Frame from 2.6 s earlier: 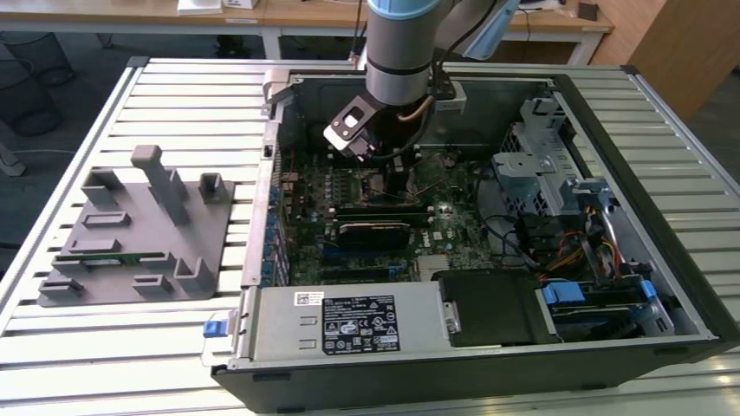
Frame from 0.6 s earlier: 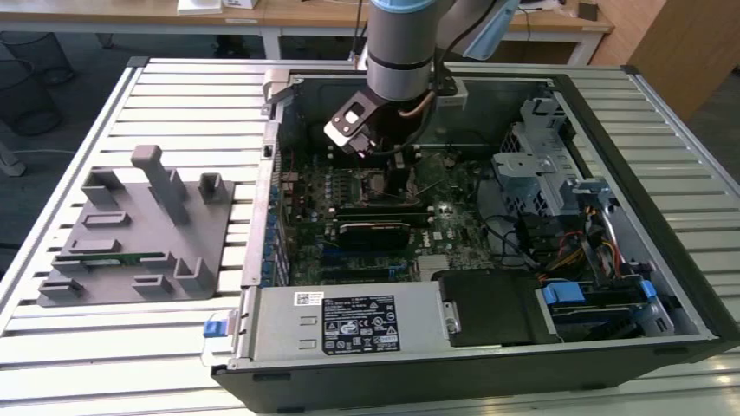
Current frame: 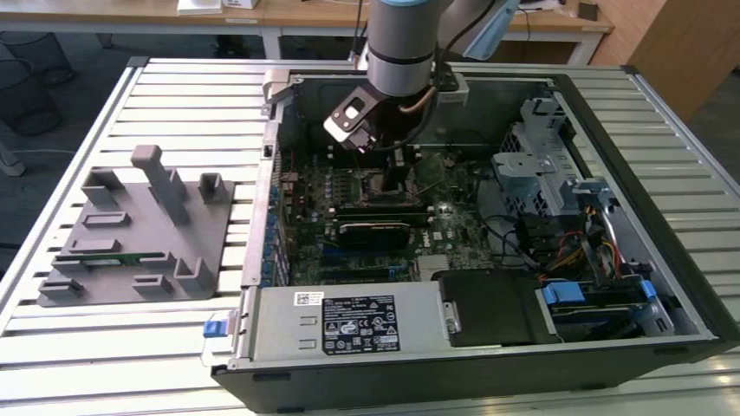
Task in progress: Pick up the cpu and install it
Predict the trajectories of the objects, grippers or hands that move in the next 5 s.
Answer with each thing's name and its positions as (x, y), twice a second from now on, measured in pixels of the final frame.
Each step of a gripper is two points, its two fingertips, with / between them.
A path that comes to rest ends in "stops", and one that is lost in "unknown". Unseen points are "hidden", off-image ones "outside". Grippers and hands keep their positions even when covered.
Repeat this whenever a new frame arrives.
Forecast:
gripper: (388, 196)/(385, 176) (387, 190)/(385, 179) (386, 185)/(385, 183) (385, 183)/(385, 183) (385, 182)/(385, 182) (385, 182)/(385, 181) (385, 180)/(385, 180) (385, 178)/(385, 178) (386, 173)/(386, 172) (387, 162)/(387, 162) (388, 155)/(388, 155)

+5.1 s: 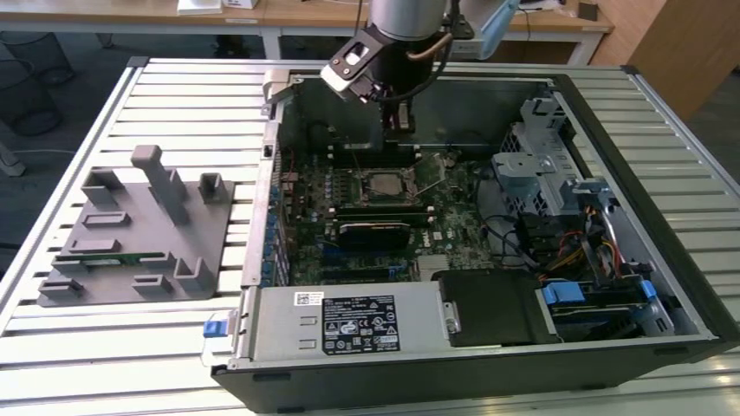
gripper: (388, 156)/(388, 156) (390, 160)/(390, 159) (404, 160)/(404, 160) (417, 161)/(417, 160) (424, 162)/(424, 162) (432, 163)/(432, 163) (442, 164)/(442, 164) (448, 164)/(448, 164) (454, 165)/(454, 165) (455, 169)/(455, 168) (454, 172)/(454, 172)

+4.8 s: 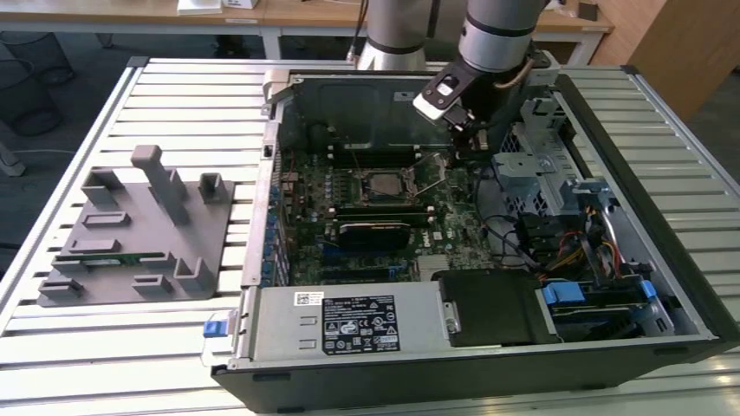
metal CPU socket load plate: (429, 172) (426, 171) (422, 170) (417, 169) (412, 169) (405, 169) (398, 172) (391, 176) (388, 180) stops
gripper: (455, 171)/(454, 171) (450, 172)/(450, 172) (438, 174)/(438, 173) (428, 175)/(428, 175) (420, 177)/(420, 177) (410, 179)/(410, 179) (399, 182)/(399, 182) (386, 185)/(386, 185) (375, 186)/(375, 186) stops

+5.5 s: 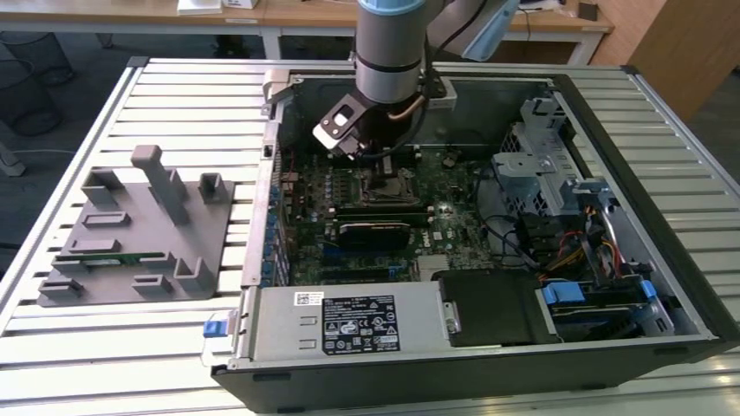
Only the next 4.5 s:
gripper: (376, 191)/(376, 191) (380, 191)/(380, 191) (380, 189)/(380, 189) (381, 184)/(381, 183) (381, 176)/(381, 176) (384, 176)/(384, 176) (389, 176)/(389, 176) stops

